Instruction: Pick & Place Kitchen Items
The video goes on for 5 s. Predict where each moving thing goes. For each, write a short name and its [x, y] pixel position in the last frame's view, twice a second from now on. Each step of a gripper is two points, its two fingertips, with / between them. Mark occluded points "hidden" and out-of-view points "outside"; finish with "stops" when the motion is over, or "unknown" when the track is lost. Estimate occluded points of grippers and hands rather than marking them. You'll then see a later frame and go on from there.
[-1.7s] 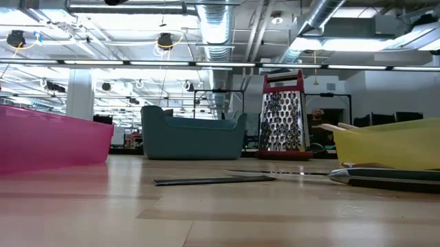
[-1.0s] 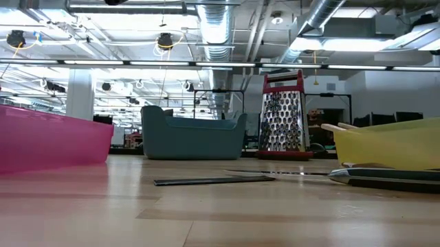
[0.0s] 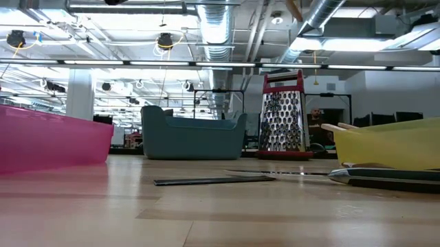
light wooden salad fork: [291, 5] hidden hidden hidden hidden hidden [260, 4] [252, 24] [243, 52] [235, 78] [231, 74]
robot's left gripper: outside outside outside outside outside outside outside outside [179, 3]/outside [179, 69]/[177, 57] [183, 80]/[184, 70]
robot's right gripper: outside outside outside outside outside outside outside [247, 21]/[249, 20] [248, 70]/[246, 70] [245, 79]/[243, 79] [240, 72]/[237, 73]

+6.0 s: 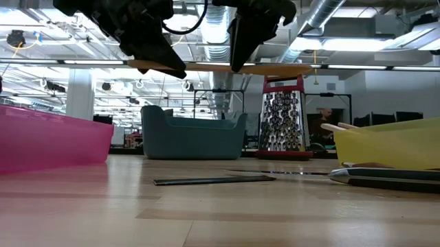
light wooden salad fork: [223, 68] [223, 67] [175, 90] [148, 36] [54, 45] [22, 24] [39, 72] [18, 97] [16, 99] [11, 100] [6, 103]
robot's left gripper: [185, 73]/[185, 70] [185, 72]/[185, 69] [147, 83]/[149, 79] [82, 7]/outside outside outside outside outside outside outside outside
robot's right gripper: [235, 69]/[232, 70] [235, 51]/[231, 54] [277, 4]/[272, 10] outside outside outside outside outside stops

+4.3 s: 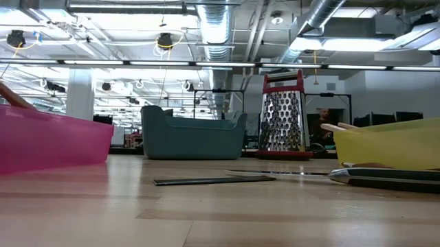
light wooden salad fork: [12, 99] [8, 102] [3, 106] [2, 106] [3, 104] [5, 102] [4, 103] hidden hidden hidden hidden
robot's left gripper: outside outside outside outside outside outside outside outside outside [4, 30]/[21, 13] outside
robot's right gripper: outside outside outside outside outside outside outside outside outside outside [326, 42]/[335, 47]

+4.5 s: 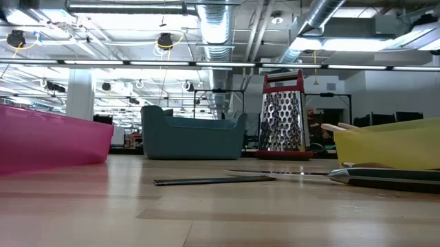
dark wooden spoon: [402, 168] [402, 168] [402, 168] [402, 168] [402, 168] [402, 168] [402, 168] hidden [302, 167] [257, 167] [227, 167]
black-handled knife: [351, 177] [351, 177] [351, 177] [351, 177] [351, 177] [351, 177] [351, 177] [351, 177] [348, 179] [339, 179] [333, 178]
robot's left gripper: [4, 30]/[21, 13] outside outside outside outside outside outside outside outside outside outside
robot's right gripper: outside [326, 42]/[335, 47] [348, 104]/[360, 102] [351, 127]/[351, 126] [400, 149]/[399, 149] [423, 155]/[423, 155] [412, 162]/[412, 162] [439, 175]/[439, 175] [387, 179]/[387, 179] [287, 162]/[287, 162] [258, 46]/[257, 51]

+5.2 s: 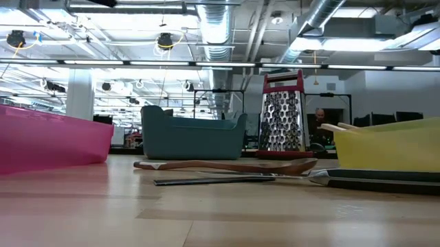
dark wooden spoon: [227, 167] [227, 167] [226, 167] [225, 167] [227, 113] hidden hidden hidden hidden hidden [156, 1]
robot's left gripper: [115, 3]/outside [207, 66]/[203, 52] [208, 145]/[197, 150] [188, 176]/[182, 180] [190, 164]/[190, 164] outside outside outside outside outside outside

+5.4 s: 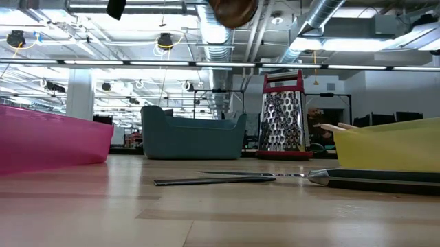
dark wooden spoon: [227, 3] [187, 3] [148, 2] hidden hidden hidden [33, 69] hidden hidden hidden hidden
robot's left gripper: outside outside outside outside outside [51, 9]/[52, 8] outside outside outside outside outside

